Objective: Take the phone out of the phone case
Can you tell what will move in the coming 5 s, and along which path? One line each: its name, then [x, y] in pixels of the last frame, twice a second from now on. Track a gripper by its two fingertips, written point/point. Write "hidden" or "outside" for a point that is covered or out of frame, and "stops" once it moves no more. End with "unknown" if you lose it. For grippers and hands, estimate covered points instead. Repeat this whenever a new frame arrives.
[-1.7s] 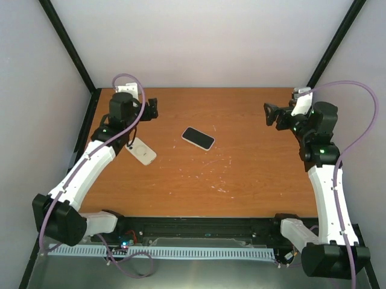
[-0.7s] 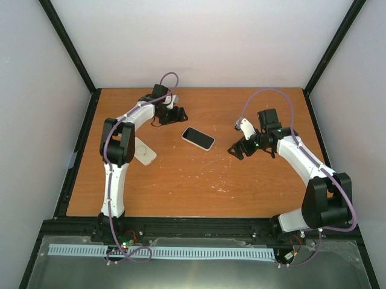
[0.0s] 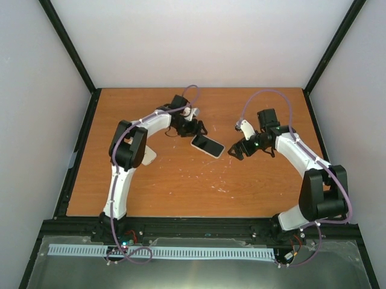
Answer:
black-screened phone in a pale case: [207, 146] [212, 151] [216, 158] [218, 165] [221, 171] [226, 170] [237, 168] [243, 166] [243, 166] [243, 160] [240, 154]
robot's left gripper: [196, 136]/[207, 134] [202, 134]/[215, 135] [204, 140]/[216, 141] [211, 174]/[220, 176] [216, 171]/[226, 179] [206, 178]/[217, 184] [233, 167]/[242, 174] [202, 155]/[215, 161] [204, 153]/[217, 158] [201, 149]/[216, 152] [208, 146]/[216, 144]
robot's right gripper: [229, 153]/[243, 143] [239, 151]/[252, 142] [242, 163]/[252, 153] [242, 167]/[251, 158] [242, 169]/[252, 160] [243, 168]/[255, 160] [250, 164]/[265, 157] [238, 177]/[253, 165] [240, 179]/[254, 168] [243, 176]/[255, 167] [240, 167]/[253, 157]

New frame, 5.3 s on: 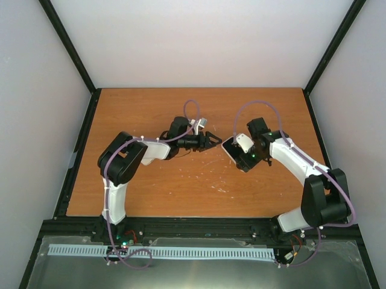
black-screened phone in a pale case: [238, 153] [238, 153] [238, 152] [221, 145] [216, 139] [217, 126] [212, 122] [207, 119] [207, 121] stops
robot's left gripper: [217, 145]/[222, 142] [227, 144]/[229, 142] [231, 149]/[232, 148] [215, 145]/[215, 145] [205, 139]/[205, 139] [208, 120]/[208, 121] [201, 117]/[200, 117] [196, 115]/[196, 116] [196, 117]/[196, 117] [197, 118]/[196, 119] [200, 118]/[199, 118]
robot's right gripper: [238, 167]/[250, 156] [237, 167]/[249, 156] [238, 166]/[250, 155] [234, 150]/[247, 139] [237, 149]/[237, 141] [232, 147]/[232, 142] [233, 132]/[232, 128] [233, 127]/[232, 123] [231, 127]/[230, 126] [229, 131]/[229, 130] [224, 137]/[224, 135]

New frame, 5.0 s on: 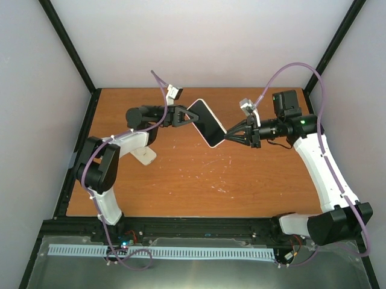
black-screened phone in a pale case: [207, 123] [209, 122] [211, 122] [209, 118] [209, 110] [210, 110] [213, 114] [214, 115] [209, 111] [201, 101] [200, 100]
robot's left gripper: [200, 118]/[199, 118] [204, 115]/[203, 115] [206, 114]/[205, 114] [201, 111]/[199, 111] [198, 103]/[197, 104] [198, 103]/[197, 104] [202, 107]/[202, 107] [207, 108]/[206, 107] [200, 110]/[199, 109] [188, 95]/[187, 95] [190, 97]/[190, 97]
robot's right gripper: [224, 137]/[224, 135] [221, 142]/[221, 138] [221, 145]/[220, 141] [222, 151]/[220, 138] [216, 143]/[216, 133] [216, 141]/[216, 133] [219, 144]/[219, 140] [222, 145]/[222, 141] [223, 145]/[223, 136] [225, 140]/[228, 131] [217, 127]/[218, 119]

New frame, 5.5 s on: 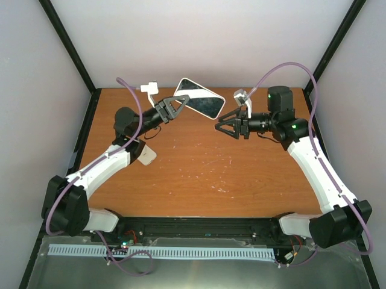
black-screened phone in a pale case: [199, 98] [203, 101] [206, 104] [206, 103] [206, 102] [207, 105] [210, 105] [213, 102] [214, 98] [217, 97] [221, 102]
robot's left gripper: [189, 96]/[189, 97] [193, 99]/[192, 99] [196, 101]/[195, 101] [195, 99]/[194, 99] [195, 99]/[194, 99] [196, 100]/[195, 100] [201, 101]/[201, 101] [205, 101]/[204, 100] [204, 96]/[203, 95] [210, 96]/[209, 95] [214, 102]/[213, 101]
robot's right gripper: [216, 127]/[219, 120] [217, 127]/[218, 121] [220, 130]/[221, 126] [220, 128]/[220, 123] [218, 127]/[219, 120] [219, 127]/[219, 124] [222, 129]/[222, 126] [223, 129]/[223, 126] [224, 117]/[226, 115] [225, 119]/[225, 117] [224, 129]/[228, 114]

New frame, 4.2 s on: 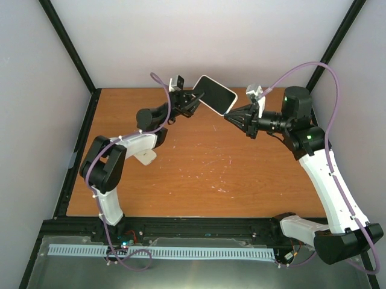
black-screened phone in a pale case: [215, 95] [219, 99] [222, 106] [222, 112] [221, 111] [220, 105] [222, 96] [227, 93] [233, 111] [230, 125] [222, 123]
robot's left gripper: [206, 95]/[205, 94] [210, 93]/[209, 92] [212, 102]/[211, 102] [210, 106]/[209, 106] [210, 104]/[208, 104] [212, 102]/[211, 102] [213, 93]/[212, 92] [217, 89]/[216, 88] [230, 119]/[229, 118] [217, 121]/[216, 121] [212, 119]/[212, 120]
robot's right gripper: [226, 115]/[227, 114] [225, 117]/[225, 115] [225, 132]/[228, 119] [225, 139]/[226, 133] [227, 136]/[228, 132] [227, 131]/[228, 127] [232, 113]/[233, 111] [233, 111]/[234, 109] [249, 92]/[249, 91] [250, 109]/[256, 106] [248, 135]/[250, 126]

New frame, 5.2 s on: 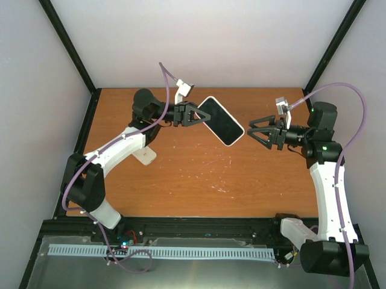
black-screened phone in a pale case: [220, 121] [218, 115] [218, 116] [215, 114] [217, 109] [212, 114] [207, 116] [201, 102] [201, 101] [201, 100] [205, 95]
robot's left gripper: [210, 116]/[210, 116] [208, 111]/[208, 112] [208, 112]/[208, 113] [207, 110]/[206, 110] [211, 104]/[210, 105] [204, 112]/[202, 112] [196, 113]/[196, 114] [189, 100]/[189, 100] [191, 100]/[190, 100] [191, 100]/[191, 100] [197, 97]/[196, 96]
robot's right gripper: [249, 131]/[250, 124] [241, 121]/[243, 116] [237, 122]/[237, 120] [231, 120]/[231, 119] [227, 121]/[227, 118] [225, 131]/[225, 125] [227, 132]/[227, 125] [223, 137]/[223, 131] [220, 126]/[221, 122] [220, 121]/[222, 118] [225, 111]/[226, 110]

